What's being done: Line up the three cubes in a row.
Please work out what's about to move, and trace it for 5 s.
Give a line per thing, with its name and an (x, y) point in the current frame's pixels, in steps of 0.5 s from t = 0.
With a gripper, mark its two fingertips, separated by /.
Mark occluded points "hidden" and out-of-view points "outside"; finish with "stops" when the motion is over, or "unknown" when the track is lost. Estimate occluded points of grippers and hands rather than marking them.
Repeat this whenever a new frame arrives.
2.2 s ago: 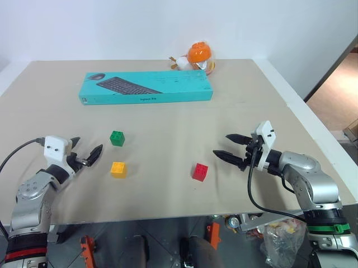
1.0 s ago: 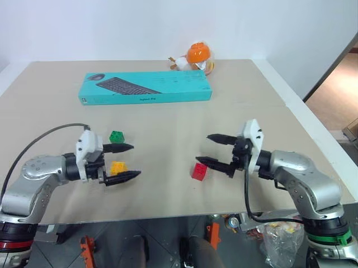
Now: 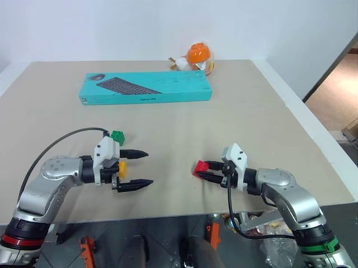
red cube: (200, 170) (190, 158) (185, 153) stops
green cube: (117, 138) (117, 138) (117, 138) (117, 138) (117, 138) (116, 138) (124, 137) (143, 144) (158, 153) (160, 154) (157, 156)
left gripper: (149, 155)/(154, 181) (149, 159)/(154, 185) (145, 155)/(153, 180) (127, 138)/(142, 154) (107, 125)/(126, 129) (111, 130)/(124, 132) (123, 128)/(132, 133) (149, 135)/(152, 146) (164, 145)/(166, 155) (167, 146)/(168, 156) (164, 148)/(166, 160)
right gripper: (202, 162)/(195, 173) (189, 151)/(186, 162) (182, 145)/(182, 162) (184, 139)/(183, 162) (189, 131)/(184, 157) (192, 129)/(186, 154) (192, 129)/(186, 155) (195, 131)/(188, 157) (200, 131)/(192, 156) (203, 132)/(194, 157) (204, 132)/(195, 157)

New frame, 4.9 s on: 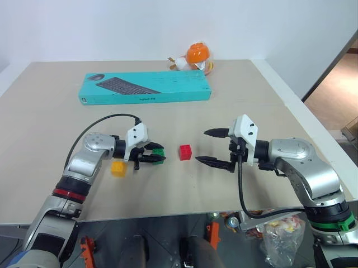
yellow cube: (119, 170) (119, 170) (119, 170) (119, 170) (119, 170) (118, 169) (120, 166) (122, 163) stops
left gripper: (164, 148)/(166, 158) (162, 146)/(165, 167) (140, 121)/(150, 142) (118, 137)/(138, 147) (111, 155)/(134, 160) (111, 160)/(132, 164) (116, 158)/(131, 161) (124, 155)/(133, 162) (130, 153)/(133, 164) (133, 154)/(135, 165) (132, 149)/(134, 164)
right gripper: (204, 132)/(195, 157) (204, 132)/(195, 157) (206, 133)/(198, 159) (204, 135)/(197, 161) (199, 138)/(195, 164) (193, 144)/(193, 173) (193, 143)/(193, 172) (193, 142)/(192, 171) (194, 142)/(193, 171) (196, 143)/(195, 171) (198, 142)/(196, 170)

